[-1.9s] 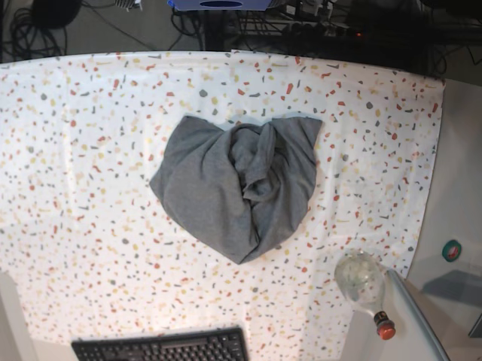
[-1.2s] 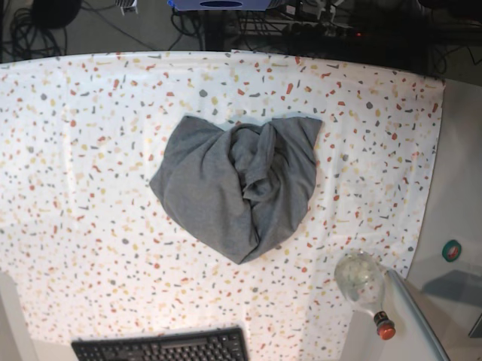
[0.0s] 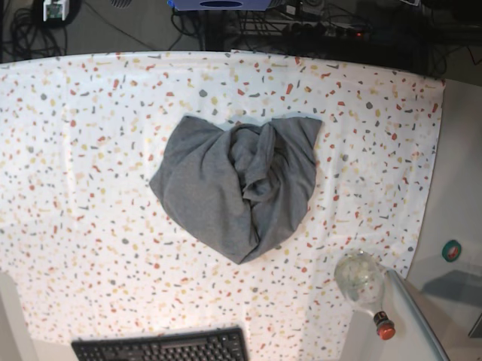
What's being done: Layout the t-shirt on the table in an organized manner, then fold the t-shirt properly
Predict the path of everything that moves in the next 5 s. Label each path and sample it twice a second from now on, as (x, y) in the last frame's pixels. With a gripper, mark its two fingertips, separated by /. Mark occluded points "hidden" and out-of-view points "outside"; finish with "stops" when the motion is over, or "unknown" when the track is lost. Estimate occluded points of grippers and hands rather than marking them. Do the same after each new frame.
grey t-shirt: (236, 183) (236, 183) (236, 183) (236, 183) (238, 184) (227, 186) (211, 190) (180, 184) (157, 176) stops
robot's left gripper: outside (398, 104)/(398, 104) (410, 121)/(402, 121) (439, 119)/(432, 121) (374, 147)/(374, 147) (294, 170)/(294, 170) (342, 195)/(342, 195) (419, 156)/(419, 156) (407, 159)/(399, 159) (436, 142)/(420, 144) (428, 136)/(412, 138)
robot's right gripper: outside (81, 124)/(81, 124) (290, 181)/(255, 198) (271, 171)/(237, 180) (233, 180)/(231, 181) (129, 196)/(127, 196) (76, 278)/(74, 279) (12, 199)/(10, 198) (88, 192)/(55, 188) (179, 171)/(151, 165) (174, 163)/(160, 160)

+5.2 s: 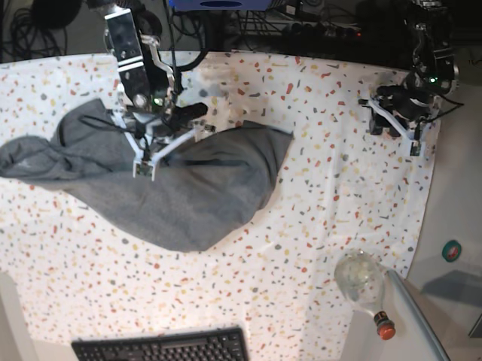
grey t-shirt: (157, 176) (154, 174) (154, 174) (153, 173) (172, 164) (190, 173) (173, 204) (173, 229) (178, 215) (177, 213) (175, 212)
robot's left gripper: (395, 136)/(378, 135) (335, 139)/(324, 137) (308, 115)/(282, 110) (296, 153)/(264, 157) (336, 175)/(334, 175) (343, 195)/(342, 195) outside (290, 252)/(288, 251) (293, 164)/(291, 164) (262, 173)/(232, 161) (299, 159)/(254, 144)
robot's right gripper: (161, 147)/(161, 147) (117, 130)/(116, 130) (117, 124)/(117, 124) (119, 117)/(119, 117) (60, 116)/(59, 116) (52, 168)/(52, 168) outside outside (30, 154)/(30, 154) (31, 154)/(31, 154) (23, 150)/(23, 150)

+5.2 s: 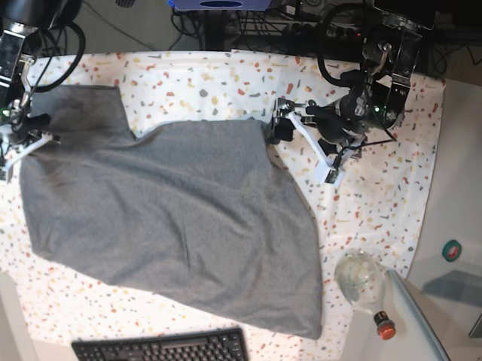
grey t-shirt: (175, 211) (175, 211) (176, 211) (166, 209) (163, 208) (163, 208) (163, 208) (164, 207) (171, 204) (179, 202) (183, 200)
robot's left gripper: (314, 153)/(270, 143) (277, 159)/(243, 153) (279, 159)/(277, 159) (215, 145)/(213, 144) (204, 152)/(183, 140) (291, 138)/(248, 133) (255, 150)/(213, 145) (236, 147)/(235, 147) (322, 144)/(321, 144) (324, 129)/(323, 129) (324, 129)/(323, 129)
robot's right gripper: (22, 154)/(22, 154) (24, 153)/(24, 153) (25, 150)/(25, 150) (36, 157)/(36, 157) (35, 155)/(35, 154) (36, 154)/(36, 154) (35, 155)/(35, 155) (35, 156)/(35, 155) (60, 157)/(60, 157) (33, 160)/(6, 151) (57, 132)/(31, 129)

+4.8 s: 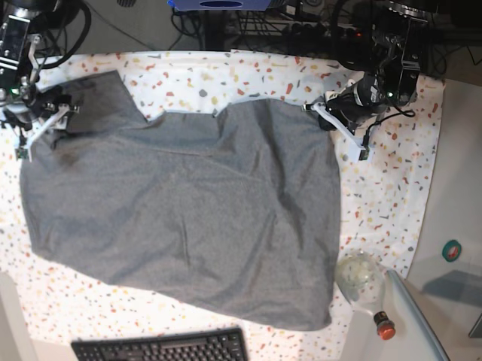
grey t-shirt: (183, 200) (183, 200) (184, 201) (183, 198) (189, 177) (179, 191) (148, 238) (102, 303) (153, 250) (167, 185) (168, 180)
robot's left gripper: (325, 129)/(323, 129) (324, 129)/(323, 129) (324, 129)/(323, 129) (324, 126)/(323, 126) (356, 111)/(354, 111) (348, 151)/(346, 151) (291, 307)/(290, 306) outside (309, 224)/(308, 224) (319, 105)/(318, 104) (321, 103)/(319, 103)
robot's right gripper: (57, 134)/(31, 132) (44, 135)/(17, 134) (56, 128)/(31, 125) (45, 112)/(44, 112) (25, 83)/(25, 82) outside outside outside outside outside (15, 86)/(2, 77)

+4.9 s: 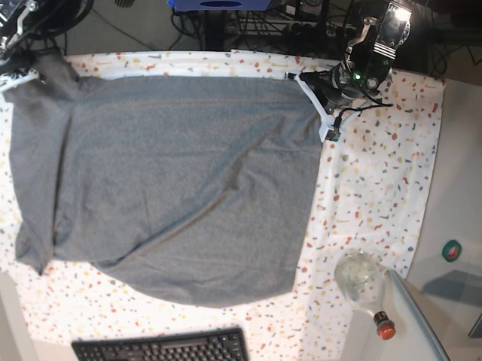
grey t-shirt: (167, 180) (174, 178) (174, 178) (175, 169) (174, 180) (149, 269) (91, 337) (129, 267) (160, 212) (160, 241) (160, 241)
robot's left gripper: (320, 103)/(319, 102) (337, 103)/(336, 103) (337, 102)/(336, 102) (338, 101)/(337, 101) (349, 135)/(347, 135) (321, 357)/(320, 357) outside (310, 181)/(309, 181) (344, 158)/(343, 158) (322, 167)/(320, 167) (326, 160)/(325, 159)
robot's right gripper: (14, 84)/(8, 81) (3, 159)/outside (30, 169)/(14, 159) (18, 138)/(18, 138) outside outside outside (8, 171)/(7, 171) outside (32, 224)/(31, 224) (20, 191)/(2, 182)

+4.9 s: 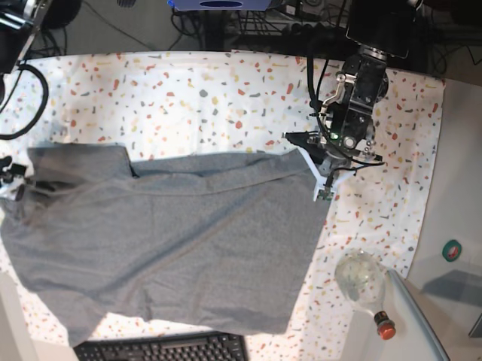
grey t-shirt: (160, 241) (160, 241) (160, 229) (160, 201) (161, 188) (162, 186) (162, 186) (162, 186) (162, 185) stops
robot's left gripper: (325, 162)/(323, 162) (327, 161)/(326, 161) (328, 157)/(326, 156) (338, 111)/(336, 111) (345, 108)/(344, 108) (334, 103)/(332, 103) (375, 85)/(331, 84) (350, 88)/(312, 87) (333, 87)/(320, 86) (323, 74)/(322, 74) (327, 100)/(326, 100)
robot's right gripper: (15, 205)/outside (38, 177)/(21, 167) (29, 143)/(29, 143) (27, 83)/(26, 82) (28, 69)/(27, 69) (10, 74)/(10, 73) (11, 68)/(11, 68) (11, 69)/(10, 69) (11, 69)/(10, 69) (11, 70)/(10, 69) (18, 94)/(17, 93)

